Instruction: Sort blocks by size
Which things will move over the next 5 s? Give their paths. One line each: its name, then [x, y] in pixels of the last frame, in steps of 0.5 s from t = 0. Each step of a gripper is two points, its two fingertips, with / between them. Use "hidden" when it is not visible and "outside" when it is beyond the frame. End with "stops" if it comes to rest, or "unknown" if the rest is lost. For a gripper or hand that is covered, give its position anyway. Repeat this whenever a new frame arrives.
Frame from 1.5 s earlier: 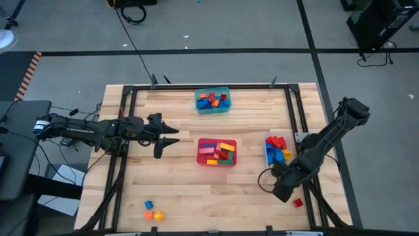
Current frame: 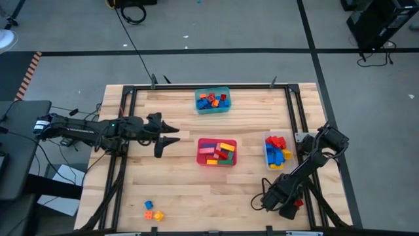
small red block: [298, 203] hidden hidden hidden [222, 108] hidden hidden hidden [224, 96] stops
robot's left gripper: [179, 131]/[180, 139] [180, 130]/[181, 138] [180, 130]/[181, 138] [180, 124]/[181, 133] [176, 111]/[179, 119] [173, 108]/[177, 116] [170, 106]/[174, 113] [170, 108]/[174, 116] [168, 112]/[171, 121] [154, 128]/[158, 136] [150, 152]/[155, 160]
robot's right gripper: [299, 210]/[302, 200] [282, 212]/[283, 203] [245, 182]/[248, 174] [228, 151]/[233, 144] [213, 108]/[219, 103] [215, 99]/[222, 96] [215, 100]/[223, 97] [212, 112]/[219, 106] [230, 139]/[236, 133] [240, 149]/[245, 141] [238, 155]/[243, 146]

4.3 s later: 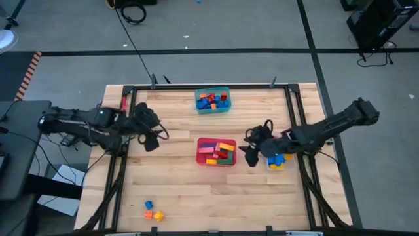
small orange block: hidden hidden [149, 136] hidden hidden [149, 136] [149, 136] [157, 134] [168, 130] hidden hidden
robot's left gripper: [161, 121]/[164, 130] [151, 145]/[155, 152] [149, 153]/[155, 160] [143, 139]/[150, 144] [146, 136]/[153, 139] [147, 132]/[154, 135] [147, 134]/[153, 137] [149, 135]/[154, 137] [184, 113]/[188, 115] [205, 97]/[208, 100] [206, 98]/[211, 103]
robot's right gripper: [239, 147]/[244, 140] [239, 153]/[243, 144] [238, 156]/[242, 148] [238, 156]/[242, 148] [237, 156]/[241, 148] [237, 156]/[241, 148] [237, 156]/[241, 148] [237, 156]/[241, 148] [236, 156]/[240, 147] [233, 149]/[237, 141] [230, 147]/[235, 141]

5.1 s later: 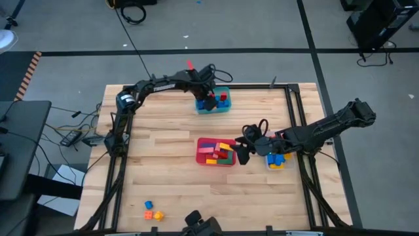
robot's left gripper: [206, 97]/[211, 103] [201, 97]/[207, 104] [182, 123]/[188, 131] [158, 164]/[162, 173] [147, 176]/[154, 182] [147, 185]/[153, 192] [145, 195]/[150, 203] [146, 199]/[150, 208] [145, 198]/[148, 207] [149, 196]/[151, 202] [166, 171]/[168, 176]

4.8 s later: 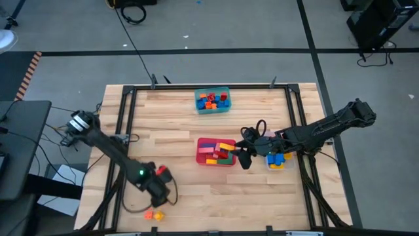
robot's left gripper: [159, 186]/[160, 191] [175, 146]/[177, 152] [198, 103]/[200, 109] [208, 94]/[211, 99] [204, 93]/[210, 102] [197, 95]/[205, 107] [181, 116]/[191, 129] [168, 164]/[180, 177] [160, 195]/[171, 207] [158, 205]/[169, 216] [152, 211]/[165, 222]
robot's right gripper: [231, 152]/[234, 146] [230, 149]/[234, 143] [229, 143]/[233, 138] [228, 139]/[233, 135] [228, 138]/[233, 134] [231, 147]/[235, 142] [240, 173]/[242, 166] [247, 185]/[248, 177] stops

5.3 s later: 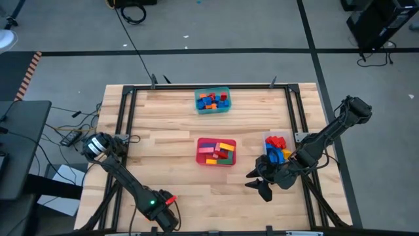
large yellow block: hidden hidden hidden [195, 166] [218, 141] [217, 135] [217, 132] [219, 131] [228, 128] [245, 125] [260, 129]
robot's left gripper: [154, 214]/[165, 223] [156, 215]/[163, 221] [170, 206]/[175, 209] [196, 161]/[201, 165] [218, 142]/[219, 144] [217, 138]/[218, 139] [217, 135]/[216, 136] [219, 131]/[220, 131] [221, 126]/[222, 128] [222, 120]/[222, 124] [223, 109]/[221, 119]
robot's right gripper: [245, 185]/[246, 177] [245, 185]/[246, 177] [245, 185]/[246, 177] [238, 173]/[240, 165] [230, 160]/[232, 148] [218, 144]/[224, 126] [205, 138]/[211, 122] [207, 130]/[210, 124] [210, 127]/[214, 120] [226, 120]/[230, 114] [263, 135]/[268, 133]

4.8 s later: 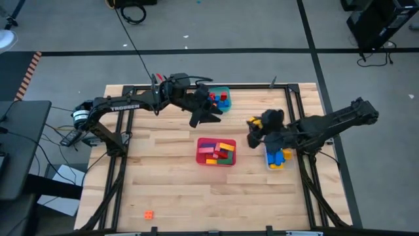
large yellow block: [255, 123] [268, 140] [280, 156] hidden hidden hidden hidden hidden hidden hidden hidden
robot's left gripper: [222, 113]/[220, 120] [221, 101]/[222, 111] [220, 101]/[222, 111] [219, 105]/[222, 115] [199, 134]/[205, 143] [175, 167]/[184, 172] [155, 201]/[163, 204] [150, 208]/[157, 212] [147, 204]/[156, 208] [145, 214]/[156, 216] [145, 213]/[156, 216]
robot's right gripper: [246, 122]/[251, 117] [276, 152]/[281, 149] [275, 154]/[283, 150] [279, 152]/[287, 148] [265, 158]/[272, 153] [258, 164]/[262, 158] stops

